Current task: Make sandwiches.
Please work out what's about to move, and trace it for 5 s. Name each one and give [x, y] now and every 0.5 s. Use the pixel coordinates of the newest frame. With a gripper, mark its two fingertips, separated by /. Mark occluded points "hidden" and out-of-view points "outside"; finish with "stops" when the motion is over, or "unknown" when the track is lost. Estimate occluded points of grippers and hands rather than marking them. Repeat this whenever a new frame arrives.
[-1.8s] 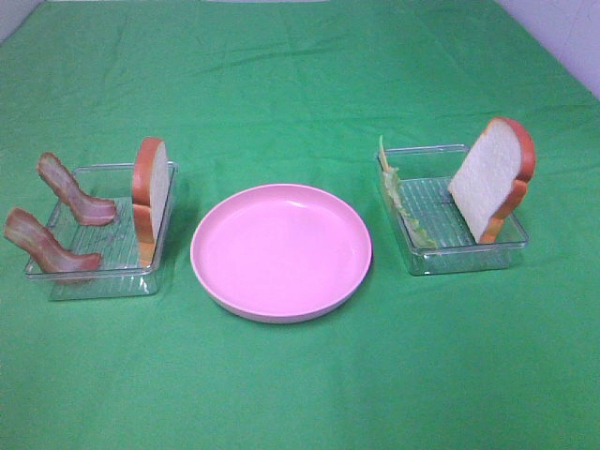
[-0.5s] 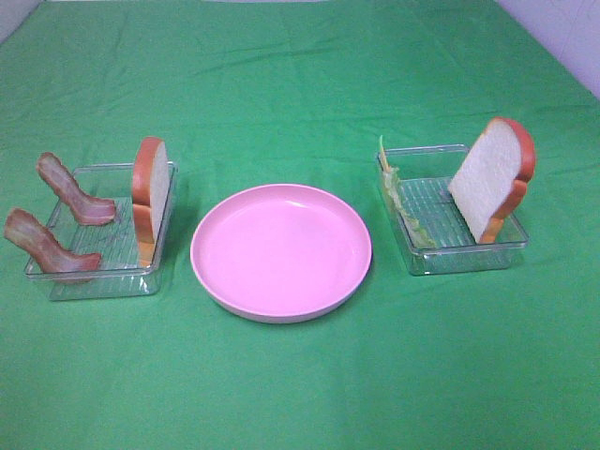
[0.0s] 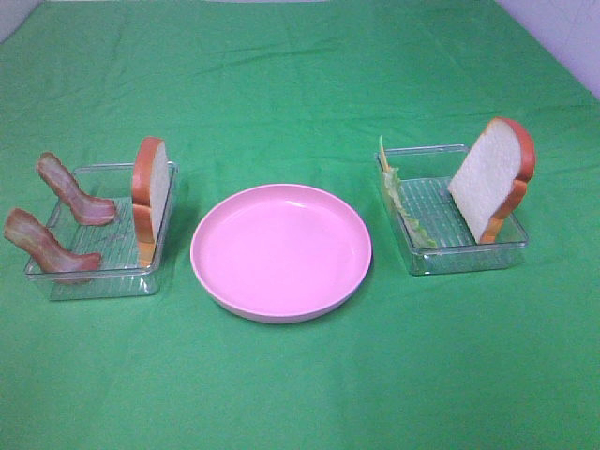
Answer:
white bread slice: [150, 200] [150, 200] [150, 200] [150, 200] [150, 200] [146, 201] [143, 202] [151, 144] [242, 173] [290, 213] [307, 239]
left gripper: outside outside outside outside [12, 158]/[95, 154] [60, 173]/[118, 174] [107, 187]/[141, 193] [114, 123]/[147, 136] [204, 169]/[232, 169] [253, 216]/[277, 211] [272, 241]/[295, 236]

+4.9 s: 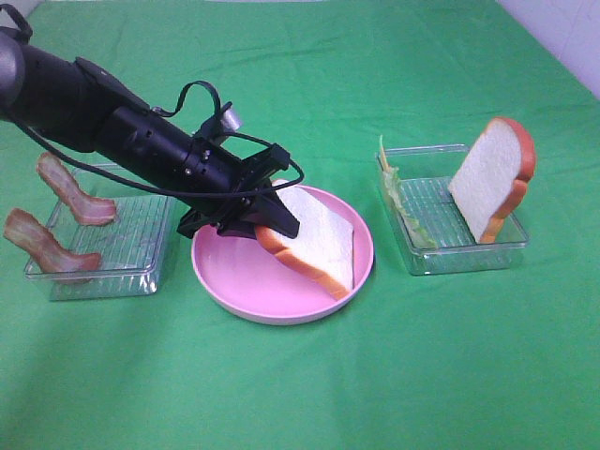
white bread slice: [307, 238] [305, 240] [303, 241] [301, 243] [298, 244] [296, 246] [294, 247] [292, 249] [289, 250] [287, 252] [285, 253]

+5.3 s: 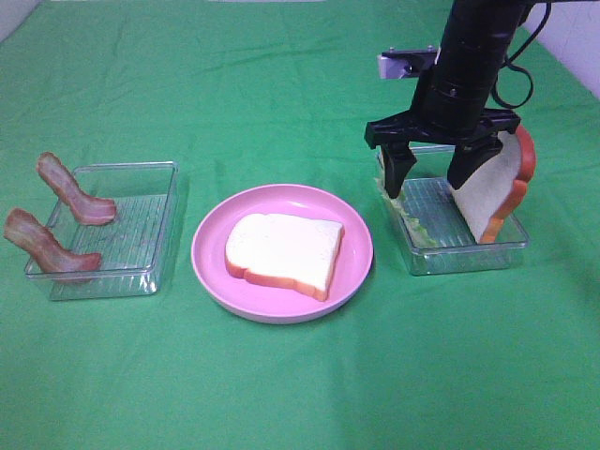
green lettuce leaf: [404, 211] [403, 210] [402, 210] [403, 208] [412, 208] [431, 190] [392, 119] [245, 160] [243, 234] [260, 253] [263, 257]
right gripper: [392, 198]/[454, 188] [380, 184]/[441, 180] [368, 171]/[427, 172] [362, 218]/[422, 208] [402, 211]/[416, 207] [428, 179]/[435, 178] [392, 111]/[398, 114] [246, 148]/[251, 156] [244, 223]/[247, 231] [274, 217]/[300, 224] [298, 160]/[350, 162]

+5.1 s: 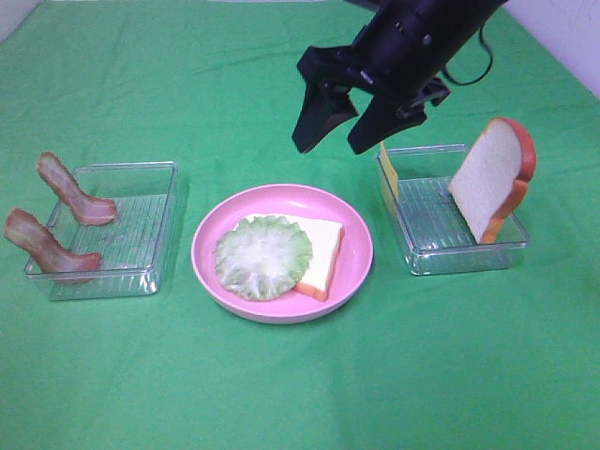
bacon strip: [48, 247] [48, 247] [48, 247] [48, 247] [48, 247] [48, 247] [48, 247] [48, 247] [48, 247] [51, 243] [56, 238]
left gripper: outside outside outside outside outside outside outside [0, 242]/[41, 240] [1, 232]/[38, 233] [13, 223]/[38, 224] [29, 214]/[40, 214]
right gripper: [301, 152]/[356, 153] [463, 153]/[502, 151] [593, 205]/[598, 205] outside outside outside outside outside outside outside outside

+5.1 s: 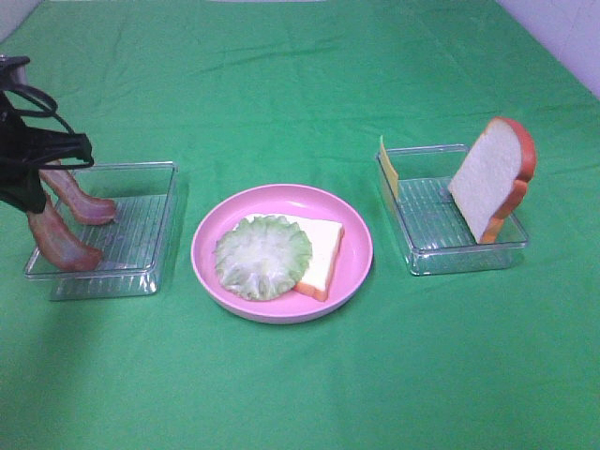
bacon strip: [57, 236] [146, 148] [275, 131] [343, 200] [306, 226] [293, 236] stops
bacon strip: [73, 192] [73, 192] [73, 192] [73, 192] [73, 192] [73, 192] [73, 192] [73, 192] [73, 192] [75, 193] [89, 183]
left gripper: [33, 212]/[40, 212] [131, 130]/[138, 126] [269, 114]/[276, 109] [328, 187]/[334, 182] [269, 211]/[279, 208] [220, 213]/[246, 210] [124, 174]/[171, 173] [28, 136]/[95, 137] [15, 162]/[77, 163] [35, 174]/[70, 175] [71, 157]/[78, 157]

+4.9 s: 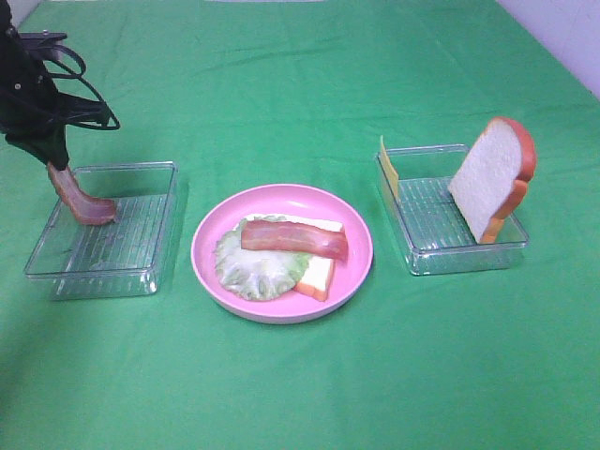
bacon strip: [77, 194] [127, 152] [243, 126] [282, 195] [295, 230] stops
left gripper: [56, 169]/[64, 169] [116, 126]/[124, 124] [227, 99]/[234, 96] [261, 174]/[268, 171] [254, 205]/[268, 204] [191, 157]/[246, 158] [74, 78]/[134, 83] [0, 28]/[44, 32] outside outside outside

